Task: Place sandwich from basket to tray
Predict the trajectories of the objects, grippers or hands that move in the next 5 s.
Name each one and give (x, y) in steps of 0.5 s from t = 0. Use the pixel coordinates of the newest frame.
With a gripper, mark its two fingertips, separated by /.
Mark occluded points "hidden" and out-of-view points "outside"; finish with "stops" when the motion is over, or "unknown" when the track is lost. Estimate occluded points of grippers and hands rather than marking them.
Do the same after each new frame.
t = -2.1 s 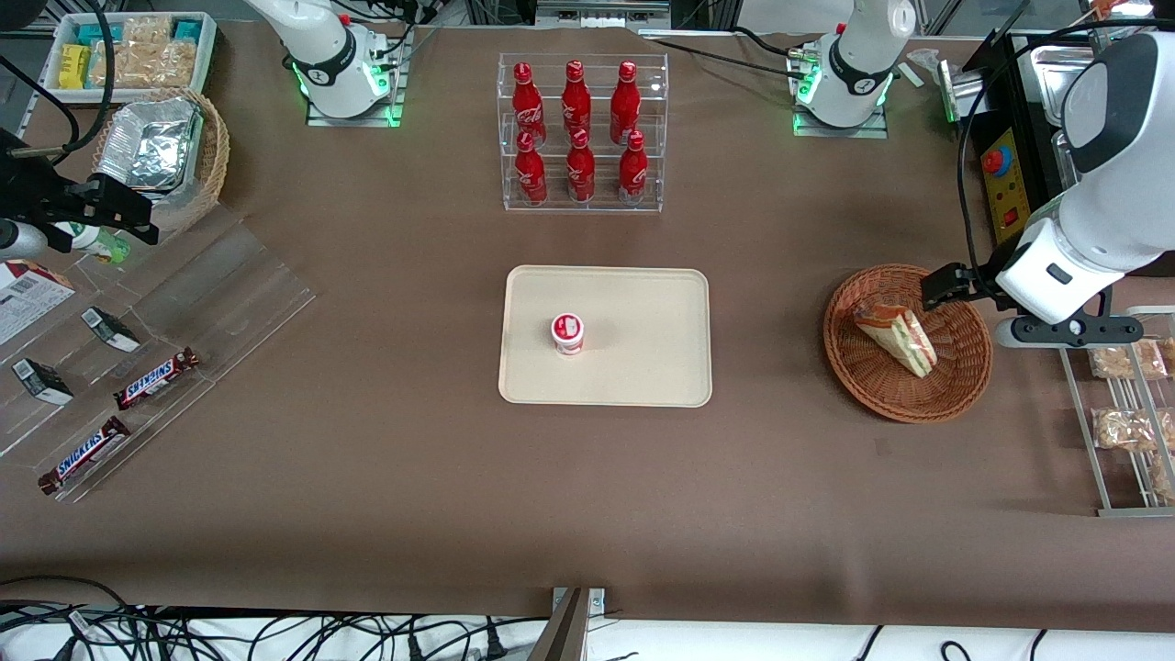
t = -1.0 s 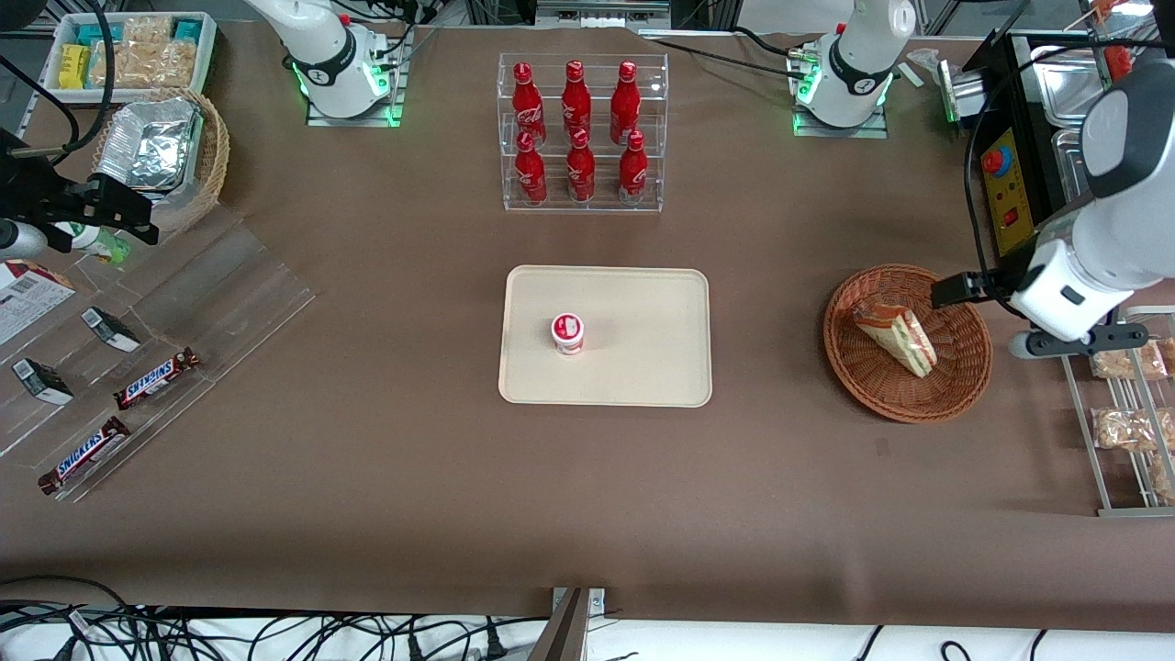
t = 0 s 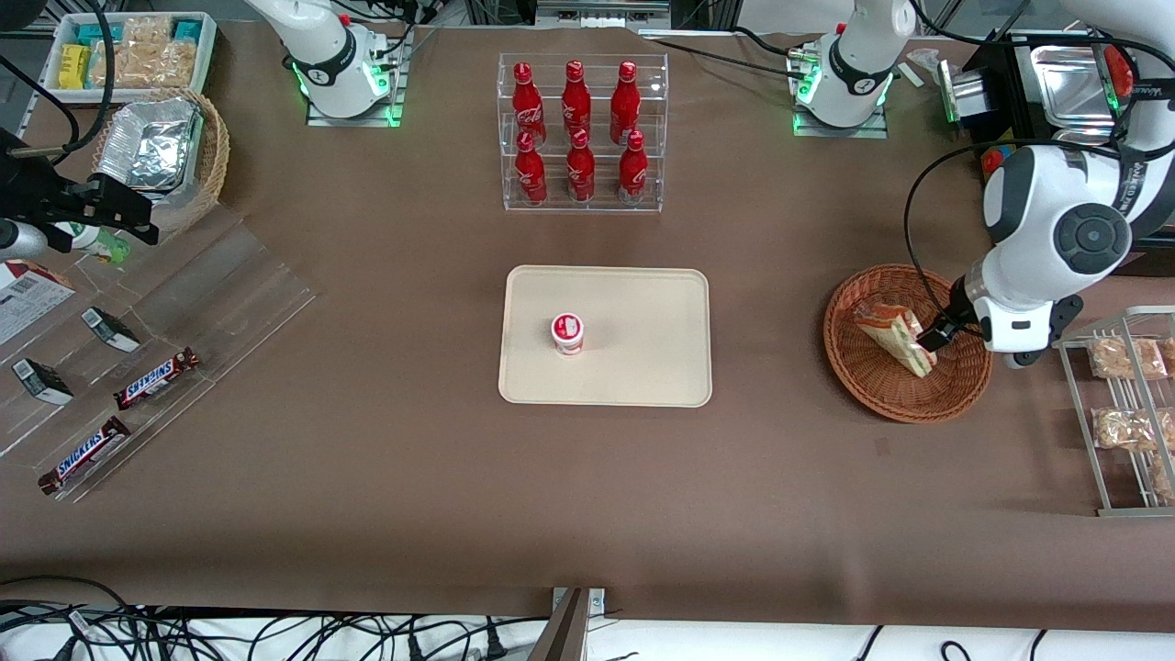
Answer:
wrapped triangular sandwich: (898, 338) (898, 338) (898, 338) (898, 338) (898, 338) (903, 337) (891, 331) (866, 323) (805, 310) (754, 310) (706, 309)
gripper: (924, 338)/(959, 300) (909, 343)/(938, 304) (896, 347)/(924, 307) (886, 345)/(913, 306) (881, 340)/(900, 311) (887, 330)/(899, 315) (913, 324)/(931, 309) (869, 305)/(892, 295) (795, 285)/(818, 277) (722, 287)/(740, 274) (682, 288)/(700, 275)

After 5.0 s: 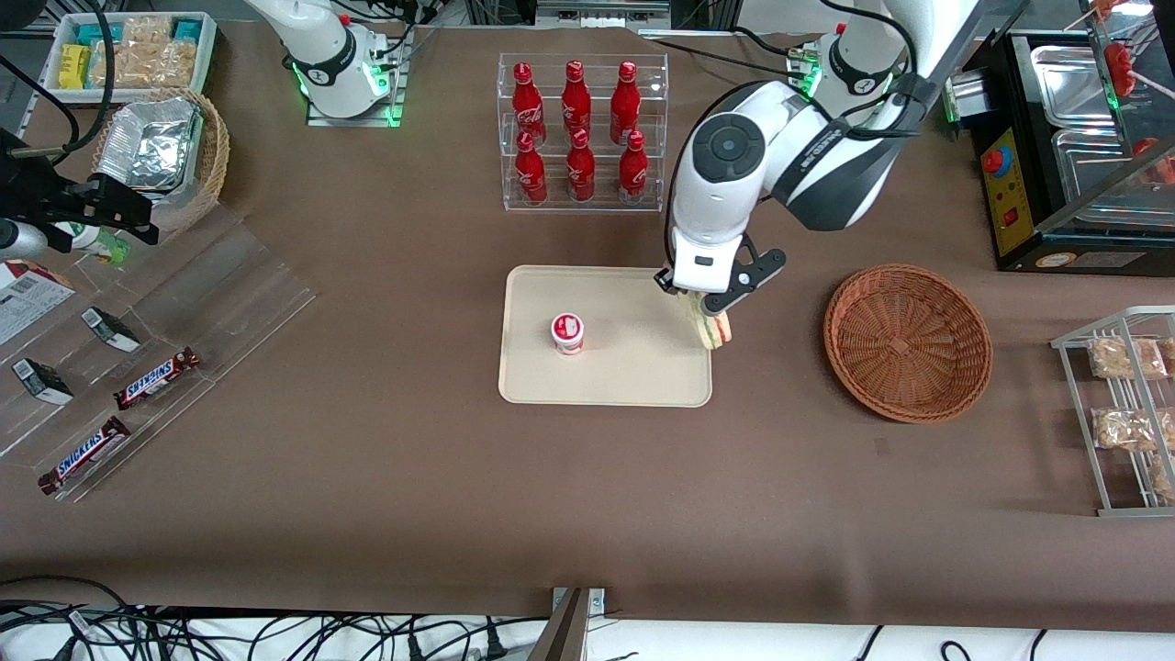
wrapped triangular sandwich: (705, 308) (660, 310) (645, 312) (637, 325) (641, 332) stops
gripper: (682, 288)/(700, 276) (642, 290)/(659, 282) (631, 286)/(650, 281) (625, 302)/(644, 299) (631, 308)/(650, 306) (635, 312)/(654, 310) (632, 314)/(654, 311) (619, 316)/(667, 309) (631, 315)/(683, 302) (720, 330)/(775, 304) (859, 344)/(922, 323)

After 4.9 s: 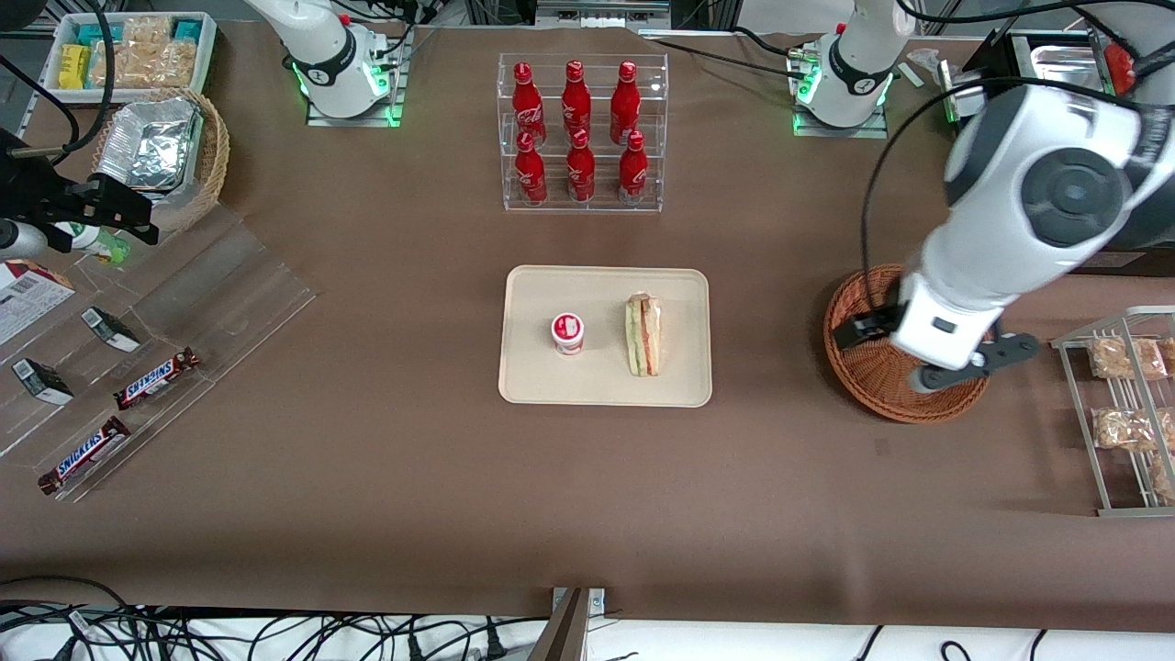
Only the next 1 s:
gripper: (843, 343)/(905, 321) (952, 349)/(1018, 335) (991, 346)/(1053, 339)

